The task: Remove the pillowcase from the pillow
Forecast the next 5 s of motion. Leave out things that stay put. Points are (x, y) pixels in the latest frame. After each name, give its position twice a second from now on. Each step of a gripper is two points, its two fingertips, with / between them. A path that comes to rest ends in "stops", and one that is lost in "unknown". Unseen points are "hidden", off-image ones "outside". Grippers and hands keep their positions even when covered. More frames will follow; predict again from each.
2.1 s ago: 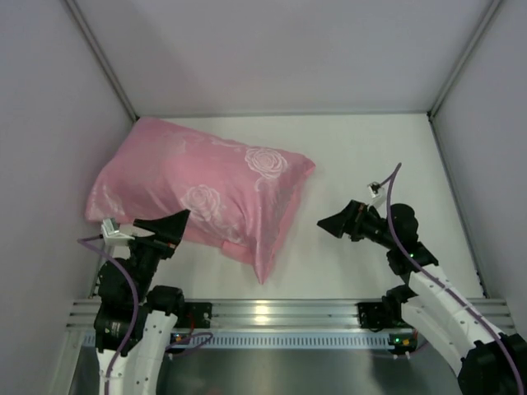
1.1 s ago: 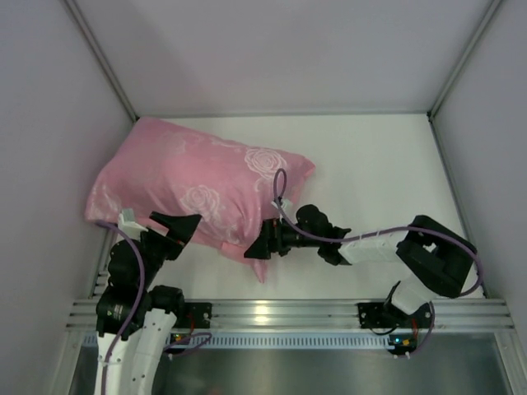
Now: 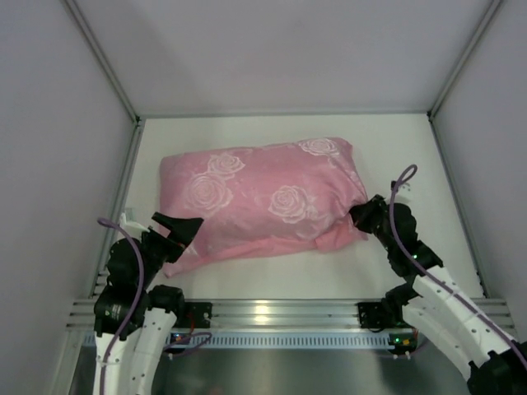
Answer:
pink rose-patterned pillowcase: (261, 202) (264, 202) (264, 202) (265, 200) (263, 209) (260, 225) (253, 221) (247, 201) (233, 192) (238, 192) (246, 186)
robot's left gripper: (188, 235)/(200, 219) (183, 243)/(198, 222) (198, 239)/(213, 220) (212, 222)/(212, 222) (206, 218)/(206, 218) (188, 212)/(188, 212) (196, 161)/(196, 161) (154, 157)/(167, 145) (222, 206)/(234, 200) (228, 223)/(240, 217) (220, 198)/(233, 193)
robot's right gripper: (351, 207)/(352, 208) (357, 213)/(358, 213) (352, 215)/(352, 215) (348, 214)/(348, 215) (347, 213)/(348, 213) (356, 207)/(356, 207) (334, 146)/(336, 149) (350, 131)/(376, 137) (290, 182)/(315, 174) (313, 155)/(325, 152) (337, 208)/(337, 208)

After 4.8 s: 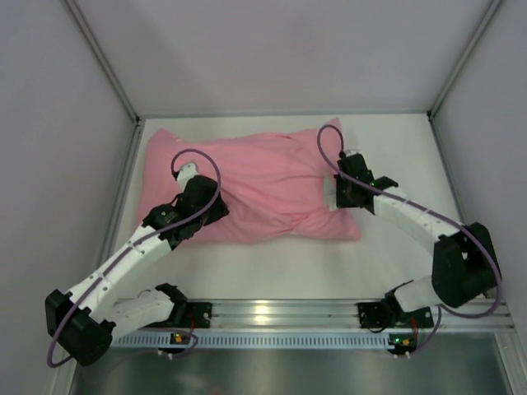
pink rose-patterned pillowcase: (248, 186) (241, 185) (240, 185) (240, 185) (222, 184) (217, 189) (217, 191) (217, 192) (219, 189) (222, 187) (220, 204)
white pillow: (246, 186) (240, 185) hidden hidden (226, 184) (223, 190) (222, 191) (222, 192) (224, 190) (224, 188) (221, 204)
robot's left gripper: (211, 212)/(225, 206) (288, 188)/(305, 189) (296, 177)/(315, 182) (299, 182)/(318, 187) (235, 172)/(235, 172) (244, 194)/(253, 194) (291, 210)/(320, 217) (281, 211)/(308, 215) (295, 201)/(295, 201) (287, 181)/(287, 181) (277, 224)/(277, 224)
robot's right gripper: (340, 201)/(341, 201) (328, 214)/(329, 214) (331, 209)/(332, 209) (330, 210)/(331, 210) (339, 208)/(339, 209) (330, 217)/(330, 217) (328, 217)/(329, 217) (330, 219)/(330, 219) (323, 226)/(324, 226) (322, 238)/(322, 238) (317, 194)/(340, 190)

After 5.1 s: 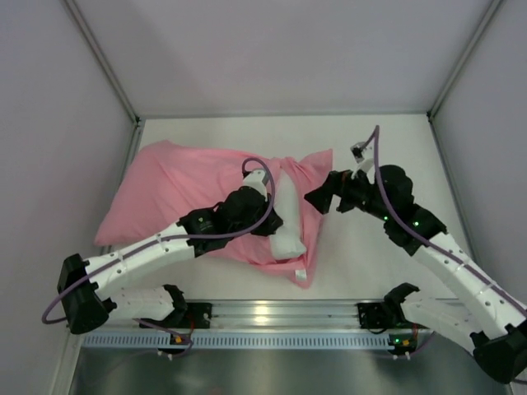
pink rose-patterned pillowcase: (220, 208) (216, 207) (209, 205) (218, 209) (233, 215) (233, 216) (227, 214) (224, 212) (227, 212) (226, 211) (219, 220)
white pillow: (220, 209) (220, 208) (218, 207) (232, 209) (249, 214) (245, 216) (240, 216) (236, 213) (243, 212) (248, 208) (244, 220)
robot's left gripper: (281, 221)/(281, 221) (281, 224)/(281, 224) (264, 234)/(264, 234) (297, 226)/(297, 226) (302, 194)/(319, 198) (271, 216)/(288, 219) (283, 230)/(298, 234) (295, 239)/(312, 243) (275, 236)/(275, 236) (242, 241)/(242, 241) (260, 199)/(294, 205)
robot's right gripper: (306, 195)/(329, 189) (316, 203)/(320, 203) (317, 179)/(318, 180) (336, 174)/(358, 183) (332, 224)/(349, 228) (331, 238)/(349, 243) (321, 245)/(322, 246) (317, 237)/(318, 237) (328, 223)/(329, 223) (328, 208)/(329, 208) (326, 245)/(340, 242)

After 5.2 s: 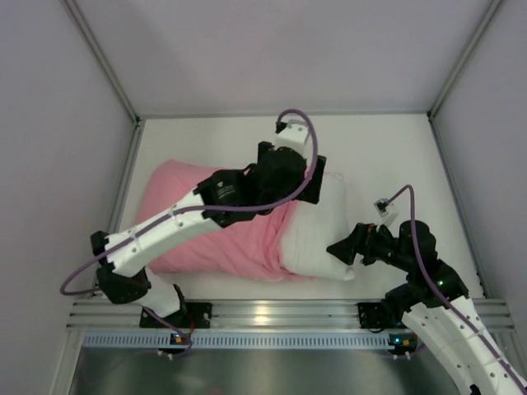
pink rose-patterned pillowcase: (217, 223) (209, 226) (197, 234) (189, 239) (186, 239) (203, 235) (227, 233) (239, 236) (240, 232) (237, 221) (241, 204)
white pillow: (243, 224) (238, 226) (226, 235) (216, 244) (213, 247) (236, 245) (264, 243) (275, 244) (275, 240) (273, 229) (285, 216)
robot's left gripper: (282, 172)/(317, 182) (282, 173)/(300, 180) (255, 189)/(255, 189) (242, 210)/(242, 210) (242, 206)/(242, 206) (244, 189)/(244, 189) (237, 195)/(242, 194) (229, 227)/(248, 225) (269, 266)/(291, 273) (276, 260)/(276, 260) (240, 236)/(240, 236)
robot's right gripper: (328, 247)/(345, 244) (333, 236)/(352, 234) (325, 217)/(348, 219) (294, 202)/(310, 203) (274, 228)/(275, 228) (312, 214)/(313, 214) (351, 210)/(352, 209) (357, 199)/(358, 199) (350, 200)/(352, 200) (352, 192)/(353, 192) (384, 168)/(385, 168)

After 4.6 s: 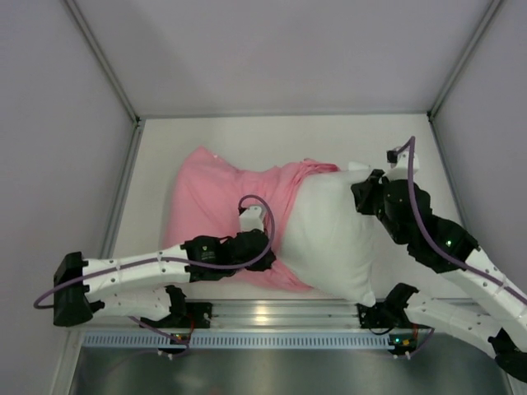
pink rose-patterned pillowcase: (236, 218) (242, 200) (230, 199) (224, 201) (222, 202) (221, 202) (221, 195) (226, 197) (242, 211) (264, 208) (280, 202)
white pillow: (273, 226) (289, 213) (272, 217) (267, 213) (267, 210) (267, 210) (264, 206) (267, 200) (283, 203) (303, 200) (317, 193)
robot's left gripper: (272, 256)/(272, 256) (233, 233)/(233, 233) (241, 221)/(241, 221) (244, 224)/(247, 224) (251, 243)/(277, 244) (271, 254)/(271, 254) (270, 246)/(270, 246) (267, 250)/(267, 250) (247, 243)/(247, 243) (250, 258)/(275, 260) (220, 252)/(243, 247)
robot's right gripper: (356, 184)/(357, 184) (381, 170)/(383, 170) (352, 204)/(353, 204) (348, 164)/(370, 171) (354, 185)/(381, 192) (341, 226)/(363, 231) (324, 251)/(345, 254) (331, 231)/(332, 231) (380, 191)/(381, 191) (399, 183)/(399, 183) (410, 183)/(411, 184)

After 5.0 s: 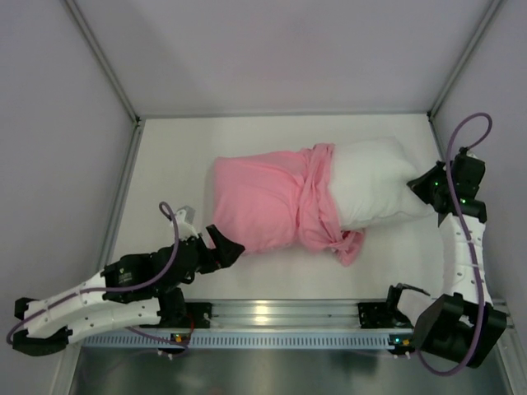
pink rose-patterned pillowcase: (280, 202) (280, 202) (280, 202) (279, 202) (265, 212) (239, 231) (224, 243) (226, 242) (225, 240) (203, 231) (177, 235)
white pillow: (317, 193) (317, 193) (317, 193) (317, 193) (312, 203) (292, 222) (279, 235) (281, 235) (281, 235) (260, 228) (232, 221)
robot's left gripper: (220, 252)/(242, 247) (210, 255)/(238, 248) (213, 256)/(224, 253) (218, 255)/(218, 255) (157, 235)/(157, 235) (111, 241)/(111, 241) (198, 235)/(227, 233) (252, 178)/(286, 182) (279, 181)/(280, 181) (252, 184)/(252, 184) (224, 209)/(224, 209)
robot's right gripper: (410, 183)/(411, 184) (411, 181)/(412, 182) (411, 181)/(411, 181) (410, 180)/(411, 181) (413, 180)/(413, 181) (419, 176)/(420, 176) (362, 175)/(366, 177) (329, 206)/(338, 207) (326, 213)/(338, 213) (311, 219)/(323, 220) (300, 206)/(322, 207)

